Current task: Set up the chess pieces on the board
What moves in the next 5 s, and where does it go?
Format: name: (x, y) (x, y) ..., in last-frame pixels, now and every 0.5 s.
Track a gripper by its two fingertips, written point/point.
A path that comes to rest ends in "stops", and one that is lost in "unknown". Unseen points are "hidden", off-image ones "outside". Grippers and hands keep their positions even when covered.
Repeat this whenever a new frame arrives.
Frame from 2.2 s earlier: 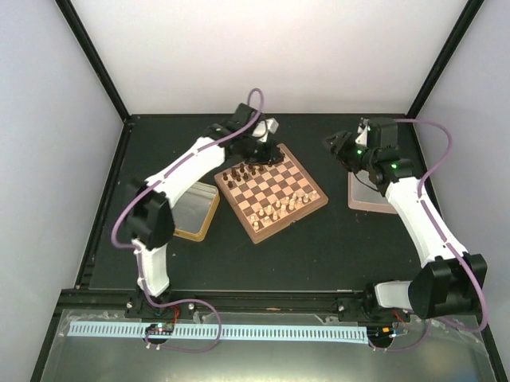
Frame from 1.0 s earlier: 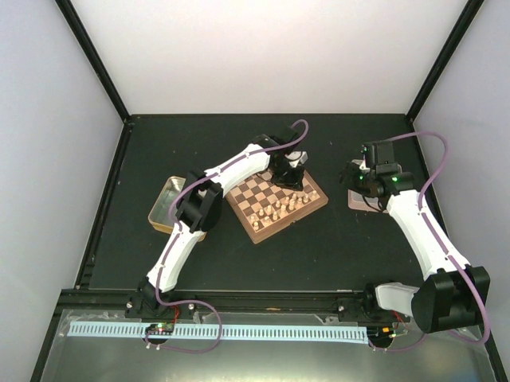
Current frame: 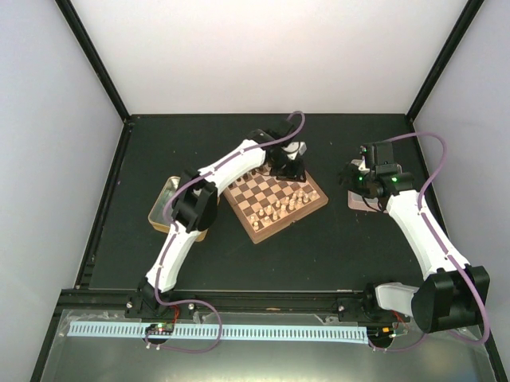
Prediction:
gold metal tin: (184, 208) (184, 208) (184, 208) (184, 208) (179, 205) (178, 199) stops
white chess pawn: hidden hidden hidden hidden (202, 193) (194, 183) (194, 182) (194, 181) (194, 181) hidden hidden
left gripper: (305, 178)/(303, 181) (266, 158)/(262, 162) (192, 184)/(191, 189) (173, 192)/(171, 196) (160, 198)/(158, 203) (161, 194)/(159, 198) (185, 179)/(182, 184) (189, 182)/(187, 188) (191, 184)/(189, 190) (188, 180)/(186, 184) (197, 179)/(195, 183)
right gripper: (339, 182)/(340, 174) (332, 181)/(333, 173) (326, 177)/(327, 169) (321, 168)/(323, 160) (317, 167)/(319, 159) (316, 167)/(318, 159) (318, 170)/(319, 162) (320, 170)/(321, 162) (321, 170)/(323, 162) stops

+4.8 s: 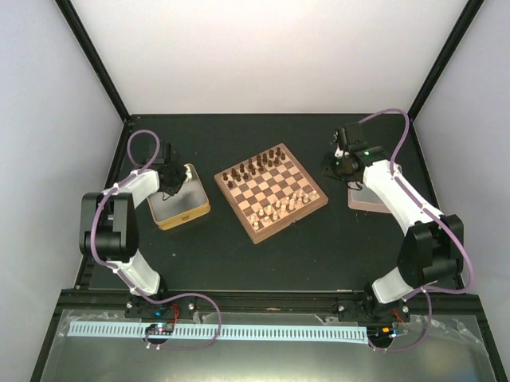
left gripper: (186, 177)/(183, 180) (220, 184)/(218, 188) (254, 191)/(252, 196) (257, 191)/(256, 197) (223, 172)/(222, 178) (202, 183)/(202, 189) stops
right gripper: (323, 171)/(324, 163) (326, 176)/(327, 168) (329, 180)/(330, 172) (329, 181)/(330, 173) (277, 171)/(276, 163) (255, 188)/(251, 181) (252, 193)/(248, 188) (253, 192)/(250, 189) (253, 192)/(250, 189) (255, 193)/(252, 190) (290, 185)/(287, 182)

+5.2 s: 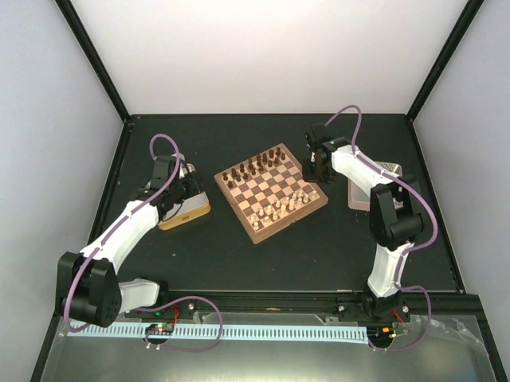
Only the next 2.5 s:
left gripper: (201, 185)/(201, 190) (201, 185)/(201, 190) (199, 181)/(199, 189) (195, 174)/(197, 186) (184, 192)/(178, 225) (168, 207)/(162, 245)
right gripper: (307, 181)/(304, 177) (307, 189)/(304, 185) (313, 187)/(310, 182) (322, 182)/(322, 174) (365, 218)/(364, 189) (388, 240)/(390, 210)

